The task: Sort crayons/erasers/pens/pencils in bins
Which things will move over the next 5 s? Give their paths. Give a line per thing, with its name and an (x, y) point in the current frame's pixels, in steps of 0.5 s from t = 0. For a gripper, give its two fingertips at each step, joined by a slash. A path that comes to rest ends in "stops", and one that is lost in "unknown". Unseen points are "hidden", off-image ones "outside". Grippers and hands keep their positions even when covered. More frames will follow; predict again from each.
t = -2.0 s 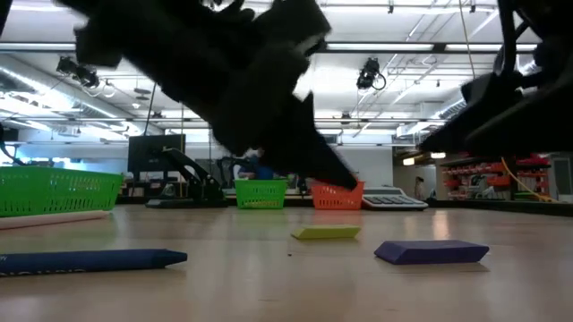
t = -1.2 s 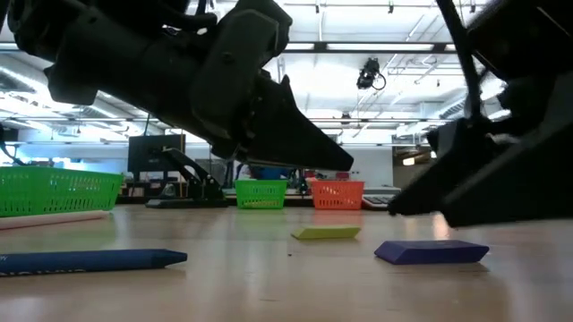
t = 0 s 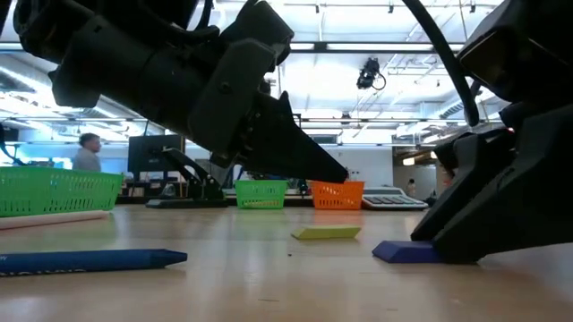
yellow eraser: (326, 233) (326, 233) (326, 233) (326, 233) (326, 233) (326, 233) (327, 233) (270, 204) (210, 160) (187, 103) (184, 11)
robot's left gripper: (342, 174)/(343, 174) (327, 198)/(327, 199) (326, 199)/(327, 201) (331, 198)/(336, 204) (322, 233)/(334, 241) (322, 244)/(328, 254) (323, 240)/(327, 248) (304, 191)/(305, 196) (220, 156)/(210, 158) (217, 122)/(198, 119) outside
robot's right gripper: (440, 253)/(420, 245) (442, 236)/(430, 232) (490, 128)/(479, 130) (474, 180)/(446, 178) (467, 182)/(439, 180) (482, 187)/(451, 186) (488, 187)/(455, 186) (502, 196)/(466, 193) (503, 198)/(467, 194) (503, 198)/(466, 194) (508, 209)/(472, 204)

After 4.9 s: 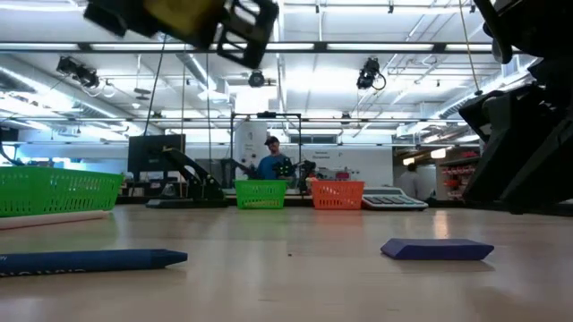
robot's left gripper: outside outside outside outside outside outside (148, 134)/(120, 111) (232, 209)/(231, 206) (178, 231)/(176, 229) (103, 192)/(103, 192) (74, 204)/(76, 203)
robot's right gripper: (507, 208)/(472, 202) (504, 212)/(470, 206) (499, 210)/(467, 204) (484, 207)/(457, 203) (484, 207)/(458, 204) (484, 207)/(458, 204) (485, 210)/(459, 206) (494, 214)/(465, 210) (486, 210)/(459, 204) (473, 203)/(450, 197) (472, 202)/(450, 197)

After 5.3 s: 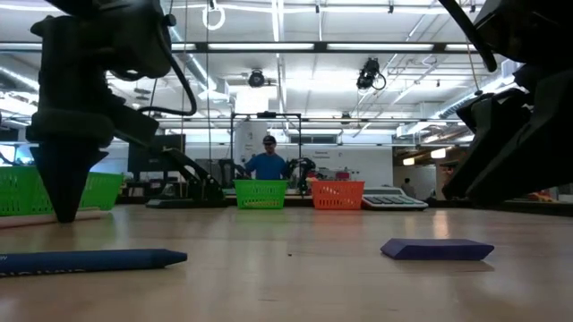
pale pink pen: (45, 219) (44, 218) (82, 205) (188, 172) (249, 146) (260, 147) (261, 153) hidden hidden hidden hidden
robot's left gripper: (59, 225)/(59, 229) (62, 227)/(60, 230) (96, 217)/(95, 217) (212, 159)/(212, 159) (264, 135)/(265, 135) (268, 127)/(269, 127) (265, 143)/(270, 143) (277, 139)/(284, 136) (254, 140)/(245, 129) (198, 94)/(171, 68) (161, 159)/(132, 142)
robot's right gripper: (472, 201)/(450, 197) (473, 202)/(450, 197) (473, 202)/(450, 197) (474, 204)/(452, 199) (457, 200)/(439, 195) (419, 200)/(409, 195) (422, 202)/(411, 195) (439, 202)/(425, 196) (475, 206)/(454, 200) (472, 204)/(454, 201) (469, 211)/(448, 204)

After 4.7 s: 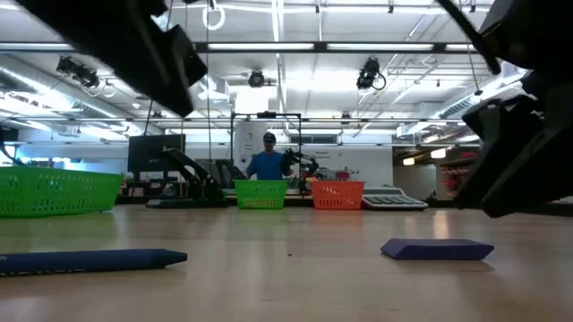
dark blue crayon: (85, 262) (85, 262) (85, 262) (83, 257) (81, 252) (129, 214) (157, 212) (180, 214) (205, 211) (216, 210) (211, 211)
robot's left gripper: (188, 104)/(161, 81) (144, 202)/(111, 192) (152, 244)/(114, 245) (133, 261)/(103, 265) (112, 267)/(100, 268) (154, 229)/(148, 229) (176, 163)/(175, 163) (211, 127)/(211, 127) (208, 189)/(206, 191) (217, 212)/(216, 212) (215, 205)/(213, 204)
robot's right gripper: (486, 212)/(462, 206) (470, 212)/(448, 204) (489, 231)/(466, 222) (500, 240)/(476, 230) (500, 241)/(477, 231) (473, 226)/(457, 217) (436, 197)/(431, 191) (433, 195)/(429, 189) (426, 195)/(423, 188) (429, 198)/(425, 191) (429, 199)/(424, 191)

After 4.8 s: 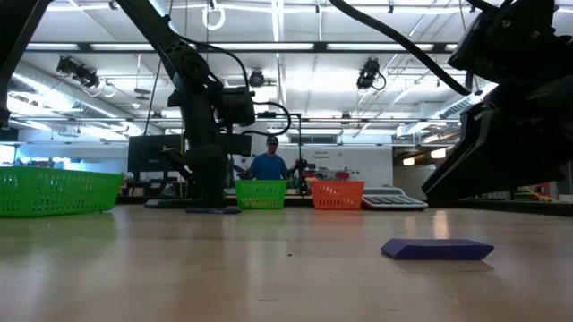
dark blue crayon: (213, 210) (207, 211) (203, 212) (205, 212) (206, 208) (210, 185) (209, 213) stops
robot's left gripper: (215, 214)/(213, 214) (217, 206)/(214, 203) (212, 215)/(205, 213) (214, 218)/(212, 218) (216, 212)/(216, 212) (214, 174)/(215, 173) (210, 133)/(211, 132) (229, 128)/(230, 127) (255, 151)/(261, 149) (245, 168)/(255, 165) (225, 184)/(234, 181)
robot's right gripper: (431, 200)/(427, 193) (344, 158)/(350, 152) (314, 120)/(322, 121) (313, 119)/(320, 120) (311, 128)/(317, 129) (313, 140)/(318, 141) (317, 148)/(320, 147) (307, 130)/(312, 129) (308, 134)/(312, 134) (317, 150)/(318, 153) (336, 171)/(335, 174)

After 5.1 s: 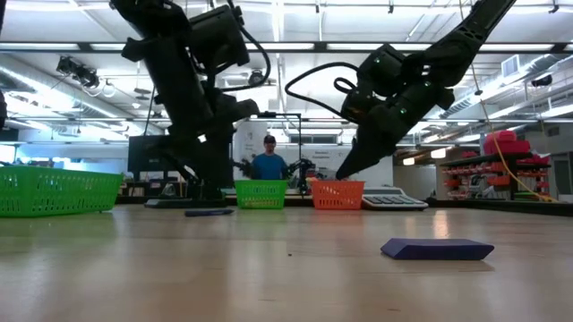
dark blue crayon: (209, 213) (209, 213) (209, 213) (206, 210) (193, 194) (127, 147) hidden hidden hidden hidden hidden
robot's left gripper: (220, 187)/(229, 184) (201, 194)/(210, 193) (195, 216)/(205, 216) (196, 217)/(199, 218) (183, 193)/(185, 193) (112, 137)/(114, 137) (72, 130)/(84, 133) (181, 115)/(196, 113) (244, 116)/(254, 110) (262, 103)/(272, 97) (263, 103)/(273, 94)
robot's right gripper: (338, 174)/(337, 177) (335, 171)/(335, 175) (331, 167)/(331, 171) (332, 168)/(332, 172) (330, 166)/(330, 170) (329, 166)/(329, 169) (325, 161)/(324, 164) (313, 148)/(315, 152) (323, 161)/(328, 163) (312, 178)/(319, 179) (286, 156)/(290, 156)

